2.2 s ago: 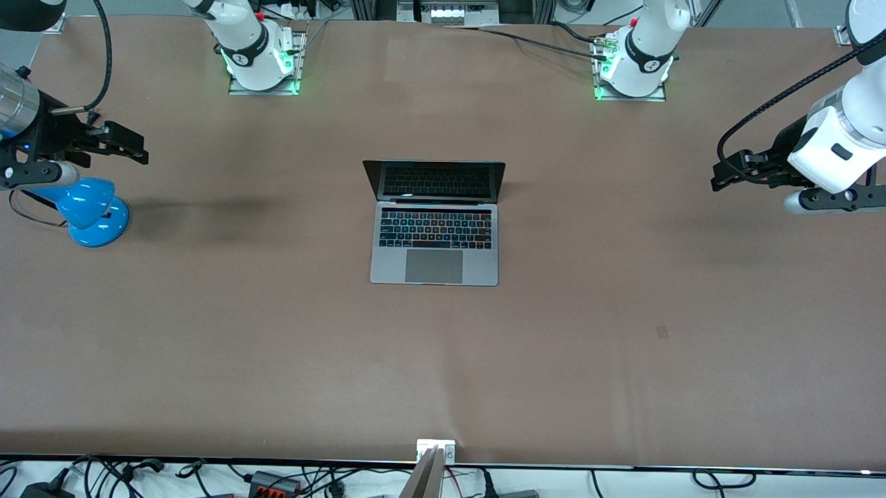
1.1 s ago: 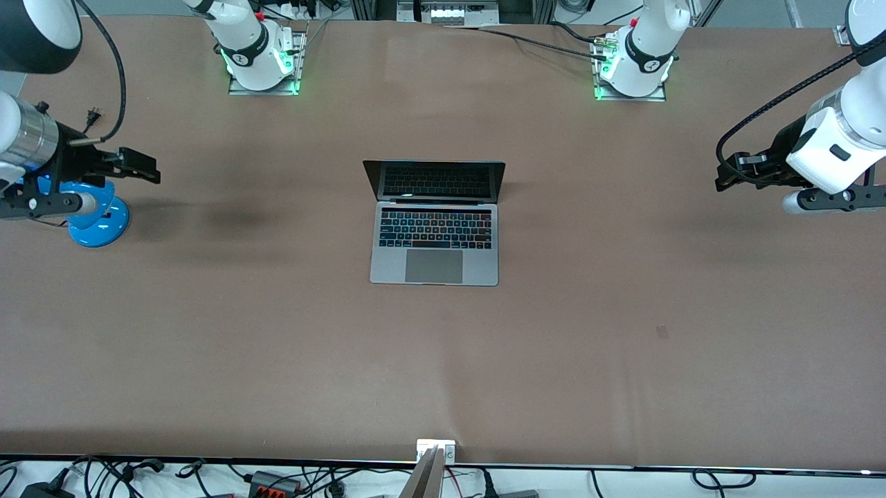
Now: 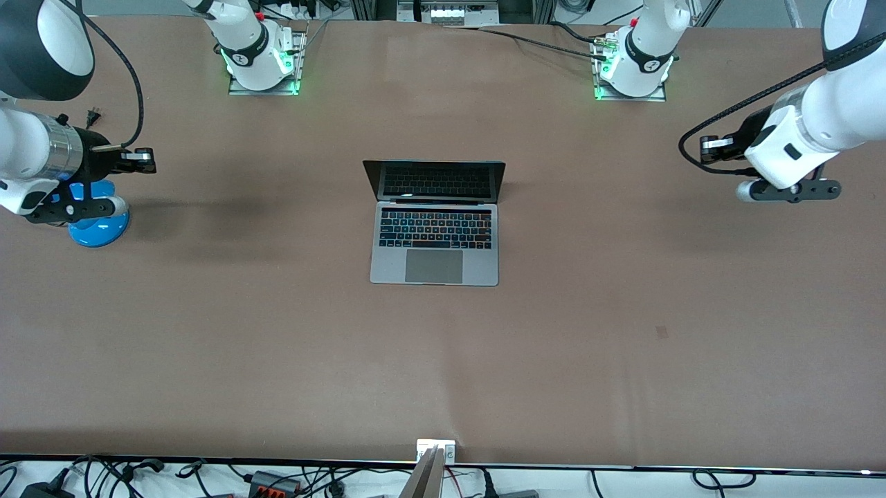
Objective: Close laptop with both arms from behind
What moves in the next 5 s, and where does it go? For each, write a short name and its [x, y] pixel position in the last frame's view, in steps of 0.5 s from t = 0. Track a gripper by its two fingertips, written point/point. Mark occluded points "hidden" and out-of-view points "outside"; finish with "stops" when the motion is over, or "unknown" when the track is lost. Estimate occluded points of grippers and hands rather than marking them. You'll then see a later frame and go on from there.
silver laptop: [435, 223] [435, 223] [435, 223] [435, 223] [435, 223] [435, 223] [435, 223] [435, 230] [435, 241] stops
robot's left gripper: [703, 159]/[704, 159] [667, 159]/[668, 159] [594, 157]/[594, 157] [539, 146]/[539, 146] [507, 135]/[507, 135] [496, 141]/[496, 141] [486, 147]/[486, 147] [484, 159]/[485, 159] [483, 172]/[484, 172] [484, 192]/[484, 192] [484, 208]/[484, 208]
robot's right gripper: [149, 168]/[155, 167] [166, 153]/[167, 153] [228, 142]/[228, 142] [317, 138]/[318, 138] [362, 137]/[362, 137] [383, 141]/[383, 141] [389, 162]/[389, 162] [383, 177]/[383, 177] [387, 195]/[387, 195] [386, 215]/[386, 215] [386, 231]/[387, 231]

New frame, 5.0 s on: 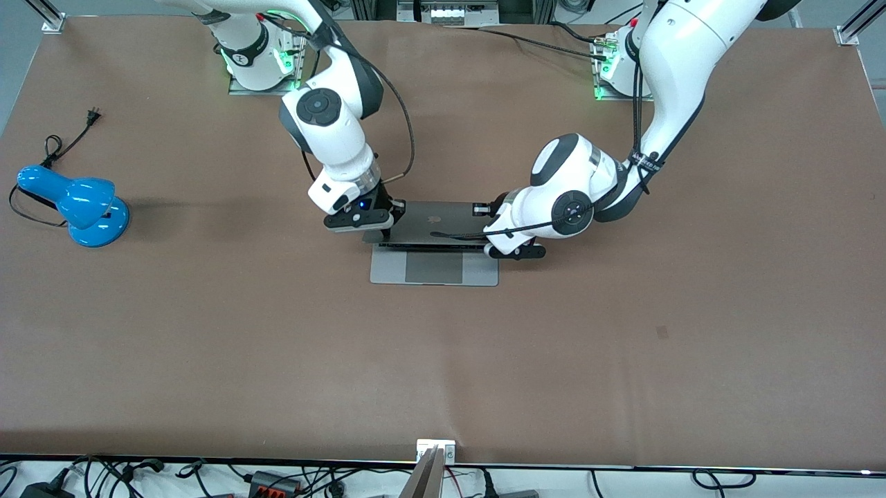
robot's left gripper: [484, 209]/[484, 209] [482, 217]/[483, 217] [481, 228]/[481, 228] [479, 234]/[479, 234] [479, 238]/[480, 238] [479, 242]/[479, 242] [500, 244]/[500, 244] [551, 238]/[551, 238] [636, 214]/[637, 214] [685, 177]/[699, 177] [690, 194]/[735, 189]
robot's right gripper: [387, 233]/[387, 233] [391, 250]/[391, 250] [392, 256]/[392, 256] [394, 258]/[394, 258] [397, 256]/[397, 255] [397, 256]/[397, 256] [388, 255]/[389, 255] [337, 241]/[340, 241] [244, 203]/[282, 201] [100, 175]/[156, 168] [54, 151]/[112, 149]

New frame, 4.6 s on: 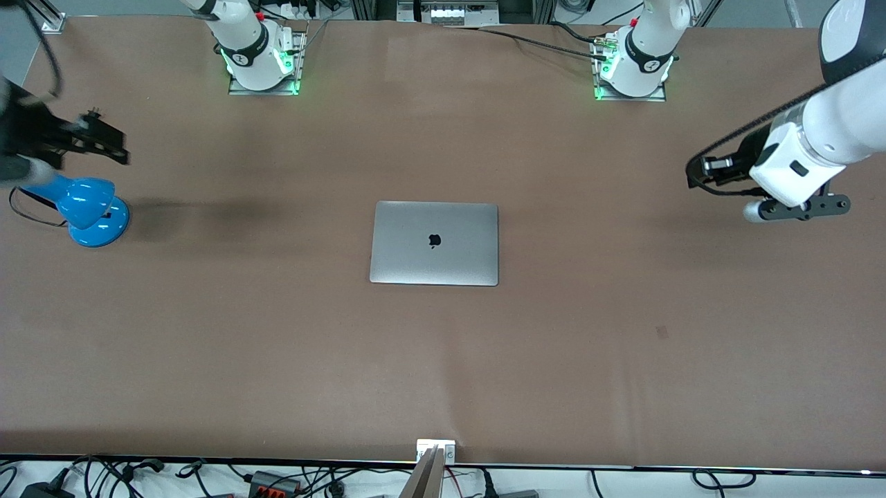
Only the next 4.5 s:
robot's left gripper: [689, 182]/[712, 180] [703, 191]/[751, 184] [721, 178]/[776, 174] [721, 169]/[778, 168] [717, 162]/[771, 161] [714, 162]/[768, 162] [715, 162]/[769, 162] [713, 161]/[768, 161] [719, 163]/[773, 163] [720, 164]/[775, 164]

